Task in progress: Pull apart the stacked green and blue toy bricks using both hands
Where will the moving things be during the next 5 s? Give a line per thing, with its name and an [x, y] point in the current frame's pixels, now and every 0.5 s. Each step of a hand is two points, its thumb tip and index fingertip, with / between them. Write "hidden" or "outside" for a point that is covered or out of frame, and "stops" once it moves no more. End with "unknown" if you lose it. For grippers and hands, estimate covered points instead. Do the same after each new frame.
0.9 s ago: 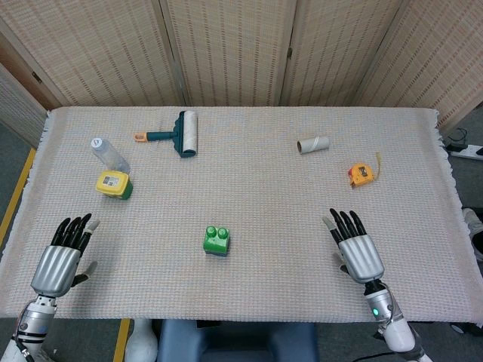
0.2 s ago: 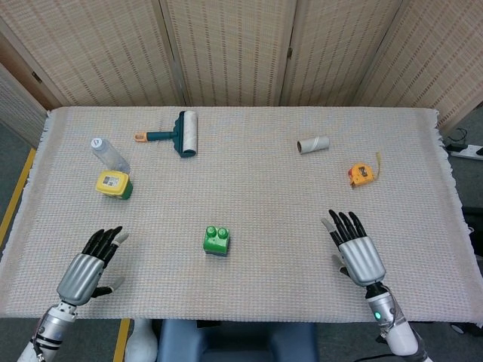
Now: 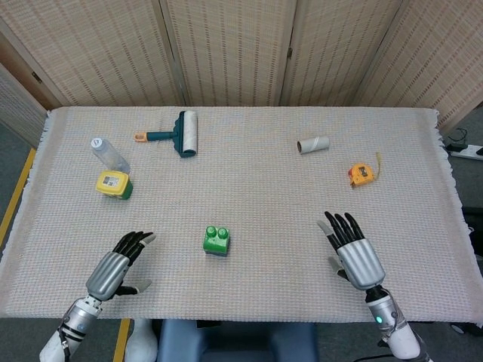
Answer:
green toy brick: [217, 239] [217, 239] [217, 239] [217, 239] [217, 240] [218, 241] [217, 240] [214, 241] [211, 234] [213, 232] [212, 229]
blue toy brick: [217, 244] [217, 244] [217, 244] [217, 244] [217, 245] [218, 246] [218, 244] [216, 244] [214, 239] [215, 237] [214, 234]
left robot hand: [151, 281]/[155, 235] [178, 262]/[175, 218] [198, 258]/[193, 214] [208, 257]/[203, 214] [211, 255]/[208, 212] [214, 254]/[212, 216] [213, 253]/[213, 223] [210, 254]/[211, 229] [208, 249]/[208, 222] [209, 246]/[208, 219] [208, 243]/[207, 216]
right robot hand: [329, 257]/[317, 221] [329, 257]/[319, 220] [329, 257]/[318, 220] [329, 258]/[318, 221] [329, 259]/[317, 221] [328, 259]/[317, 222] [328, 259]/[317, 222] [324, 260]/[312, 223] [295, 263]/[284, 224] [259, 253]/[255, 215] [240, 256]/[236, 216]

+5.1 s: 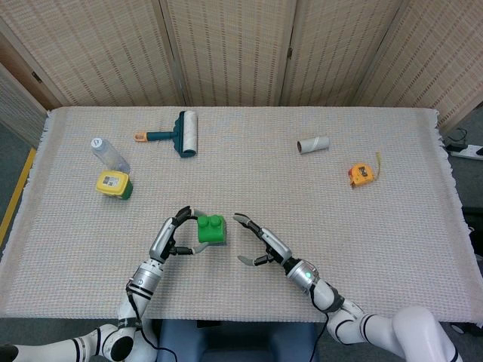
green toy brick: [211, 228] [212, 228] [215, 229] [218, 228] [216, 222] [213, 218] [183, 219] [182, 233] [188, 228] [191, 204] [195, 210]
blue toy brick: [214, 234] [215, 234] [217, 235] [220, 235] [220, 234] [221, 233] [233, 234] [255, 235] [254, 233] [232, 232] [232, 232]
left robot hand: [208, 243]/[207, 216] [209, 243]/[208, 216] [211, 244]/[211, 216] [214, 243]/[214, 214] [213, 237]/[211, 209] [210, 233]/[208, 204] [180, 233]/[178, 206] [179, 246]/[178, 221] [183, 248]/[185, 217] [178, 251]/[180, 206] [137, 264]/[145, 220]
right robot hand: [238, 256]/[233, 216] [228, 248]/[223, 208] [223, 248]/[218, 210] [220, 247]/[216, 213] [221, 247]/[221, 216] [222, 247]/[224, 216] [241, 248]/[228, 219] [264, 250]/[250, 221] [267, 246]/[253, 213] [272, 241]/[258, 204] [310, 245]/[296, 208]

